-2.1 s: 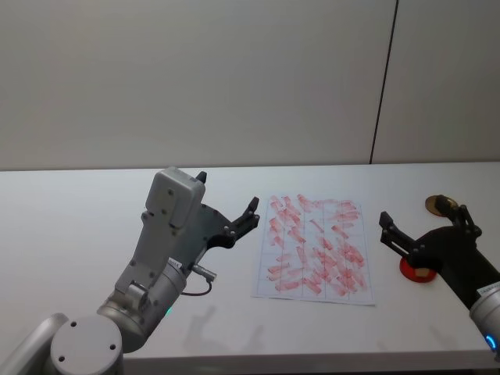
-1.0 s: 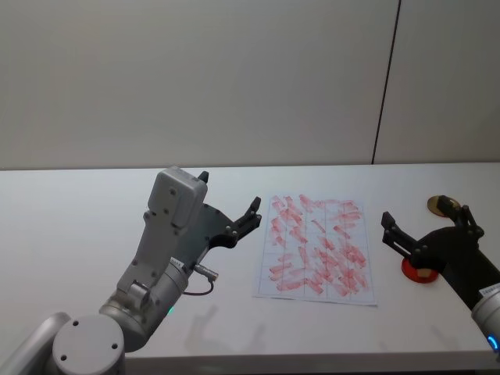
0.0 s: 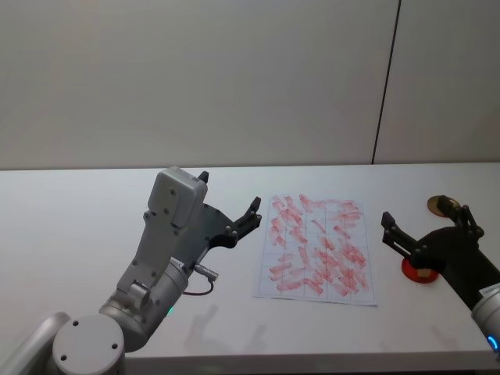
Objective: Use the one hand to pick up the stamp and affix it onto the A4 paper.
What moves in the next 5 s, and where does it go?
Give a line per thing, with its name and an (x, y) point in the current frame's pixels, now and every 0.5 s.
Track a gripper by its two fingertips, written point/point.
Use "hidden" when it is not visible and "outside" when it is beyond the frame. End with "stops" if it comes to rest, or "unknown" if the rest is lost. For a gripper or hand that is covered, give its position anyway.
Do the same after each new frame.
robot's right gripper: (378, 227)/(428, 211) (378, 227)/(428, 211) (378, 227)/(428, 210) (389, 227)/(438, 216) (410, 230)/(458, 226) (413, 236)/(460, 236) (405, 245)/(450, 248) (397, 255)/(440, 259) (398, 260)/(430, 263) (415, 266)/(427, 267) (424, 273)/(434, 273)

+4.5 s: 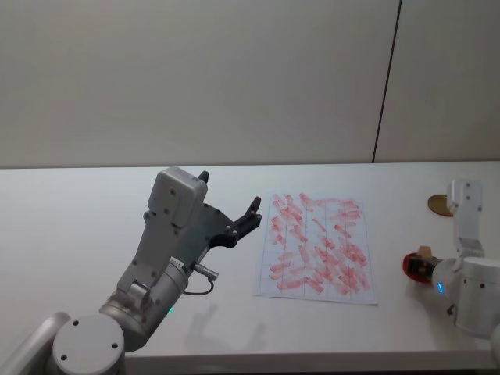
tan stamp: (423, 261) (426, 261) (429, 261) (430, 252) (416, 219) (374, 228) (344, 253) (335, 263) (326, 273) (322, 280) (323, 282)
robot's right gripper: (415, 266)/(427, 267) (424, 273)/(434, 273) (424, 278)/(434, 279) (423, 257)/(434, 258) (406, 217)/(416, 218) (363, 236)/(373, 236) (333, 264)/(343, 263) (320, 284)/(330, 282) (316, 288)/(325, 287) (317, 293)/(326, 291) (319, 296)/(329, 295)

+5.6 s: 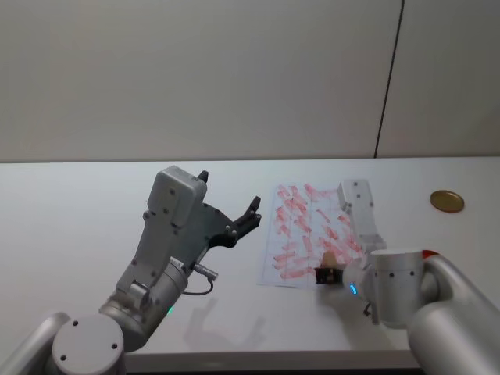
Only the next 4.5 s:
tan stamp: (330, 268) (335, 213) (375, 186) (417, 200) (429, 216) (433, 232) (433, 246) (432, 254) (431, 259) (431, 259)
robot's right gripper: (324, 278)/(333, 277) (327, 222)/(336, 221) (363, 194)/(373, 193) (409, 206)/(419, 207) (422, 225)/(432, 226) (423, 239)/(433, 240) (424, 254)/(434, 255) (417, 258)/(435, 260) (405, 240)/(443, 243) (408, 210)/(453, 211)

